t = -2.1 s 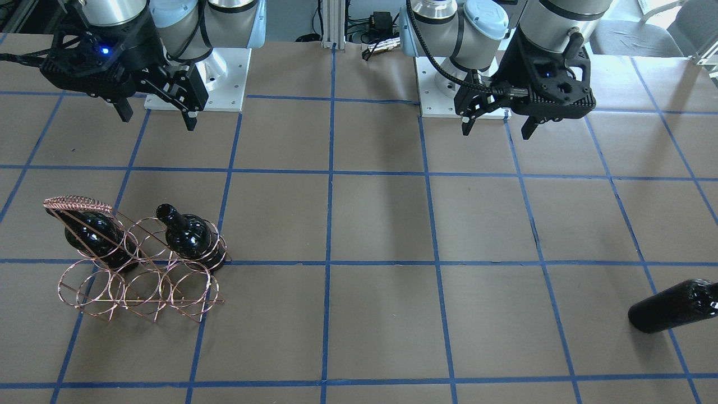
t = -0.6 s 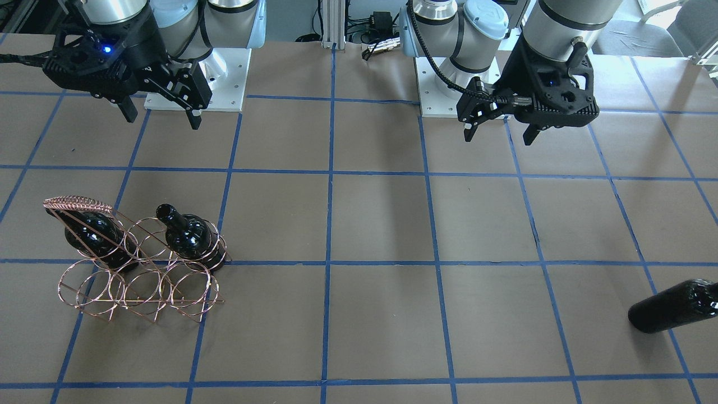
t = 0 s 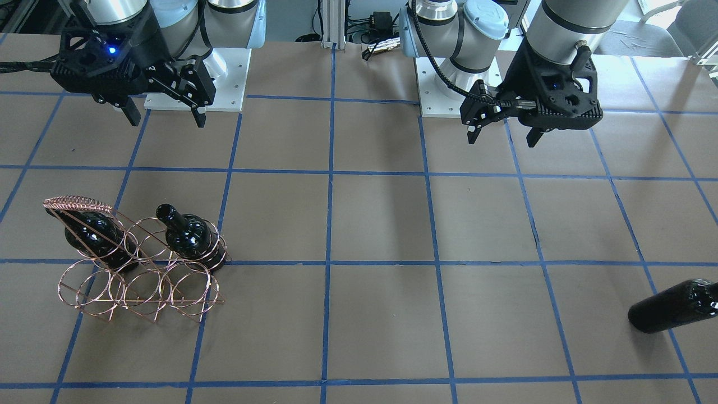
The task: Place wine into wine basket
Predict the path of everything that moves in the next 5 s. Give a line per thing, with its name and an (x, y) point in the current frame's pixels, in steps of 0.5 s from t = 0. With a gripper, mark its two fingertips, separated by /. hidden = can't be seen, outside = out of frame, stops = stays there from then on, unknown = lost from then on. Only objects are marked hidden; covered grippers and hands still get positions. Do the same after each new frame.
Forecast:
dark wine bottle: (680, 304) (680, 304) (680, 304) (680, 304) (680, 304) (680, 304) (680, 304) (680, 304) (680, 304) (680, 302) (641, 288)
robot's left gripper: (527, 144)/(473, 141) (570, 170)/(516, 165) (684, 199)/(627, 194) outside/(695, 223) outside outside/(715, 283) outside/(713, 296) outside/(713, 296) outside/(712, 293) outside/(717, 293) outside

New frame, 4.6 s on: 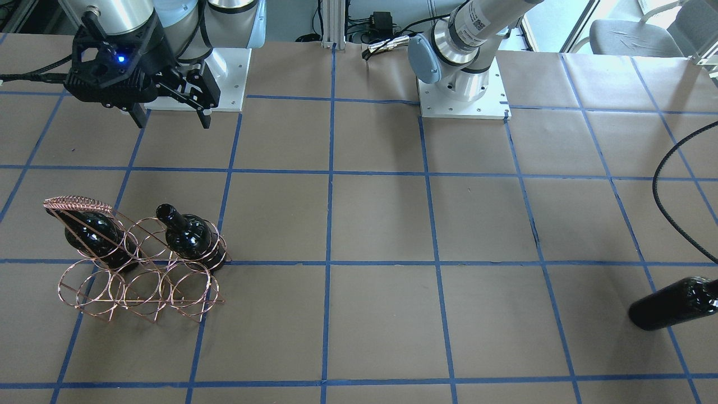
dark wine bottle: (680, 302) (629, 284) (577, 266) (517, 245) (430, 215) (428, 206) (426, 198) (425, 193) stops
robot's left gripper: outside outside (668, 261)/(649, 260) (551, 225)/(533, 224) (455, 196)/(439, 195) (448, 178)/(432, 178) (447, 178)/(432, 178) (446, 181)/(430, 181) (461, 176)/(421, 175) (486, 163)/(435, 165) (550, 173)/(501, 182)
robot's right gripper: (205, 126)/(146, 125) (205, 126)/(146, 126) (205, 126)/(146, 126) (201, 126)/(140, 128) (199, 127)/(138, 129) (199, 126)/(138, 128) (199, 126)/(138, 128) (199, 125)/(139, 127) (200, 124)/(139, 126) (213, 121)/(153, 122) (274, 106)/(217, 104)

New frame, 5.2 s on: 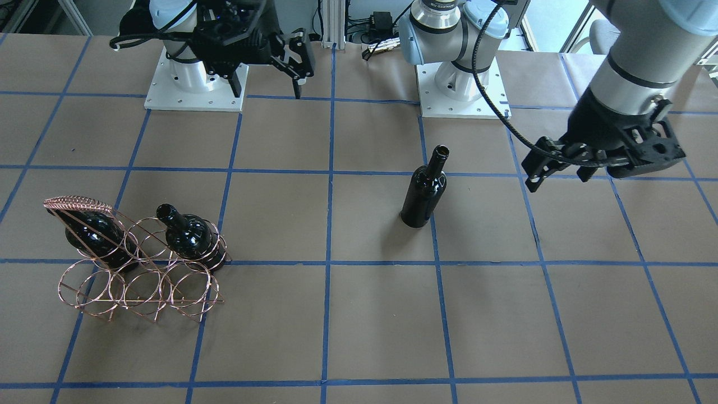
robot's left gripper: (577, 178)/(530, 188) (626, 177)/(583, 190) (640, 168)/(596, 183) (643, 165)/(598, 182) (643, 166)/(598, 183) (641, 167)/(596, 183) (639, 166)/(595, 181) (641, 164)/(596, 181) (652, 159)/(605, 174) (663, 157)/(618, 172) (661, 156)/(616, 168)
robot's right gripper: (296, 99)/(240, 97) (390, 100)/(337, 98) (446, 122)/(397, 119) (457, 144)/(410, 141) (453, 156)/(407, 153) (454, 168)/(410, 164) (451, 171)/(412, 168) (446, 172)/(418, 170) (441, 173)/(424, 171) stops

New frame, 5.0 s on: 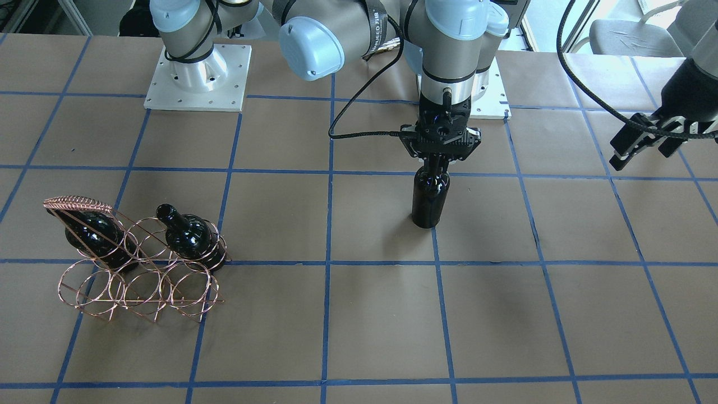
dark wine bottle: (431, 192) (431, 191) (394, 174) (339, 154) (237, 134) (178, 134) (136, 145) (121, 170) (112, 194) (112, 205) (116, 209)
robot's left gripper: (660, 155)/(615, 168) (664, 140)/(617, 153) (663, 131)/(612, 143) (652, 133)/(599, 144) (647, 125)/(593, 135) (639, 123)/(585, 132) (637, 126)/(584, 135) (614, 137)/(563, 143) (567, 128)/(514, 131) (541, 117)/(487, 118) (535, 114)/(480, 114)
robot's right gripper: (443, 171)/(427, 170) (443, 171)/(427, 170) (414, 154)/(397, 153) (331, 119)/(312, 118) (237, 97)/(216, 97) (161, 93)/(138, 94) (105, 108)/(81, 110) (95, 140)/(71, 142) (88, 168)/(63, 171) (88, 181)/(64, 183) (94, 184)/(70, 186)

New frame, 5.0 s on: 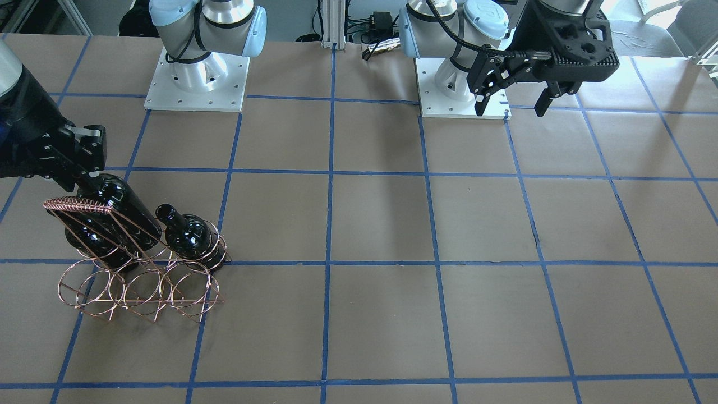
dark wine bottle: (117, 209) (119, 210) (123, 214) (127, 218) (133, 224) (139, 230) stops
robot's right gripper: (94, 184)/(71, 186) (97, 187)/(74, 189) (101, 190)/(78, 192) (104, 195)/(82, 197) (113, 203)/(91, 205) (121, 213)/(100, 215) (123, 216)/(103, 218) (125, 217)/(105, 219) (129, 215)/(94, 218) (123, 188)/(58, 190) (190, 135)/(127, 134)

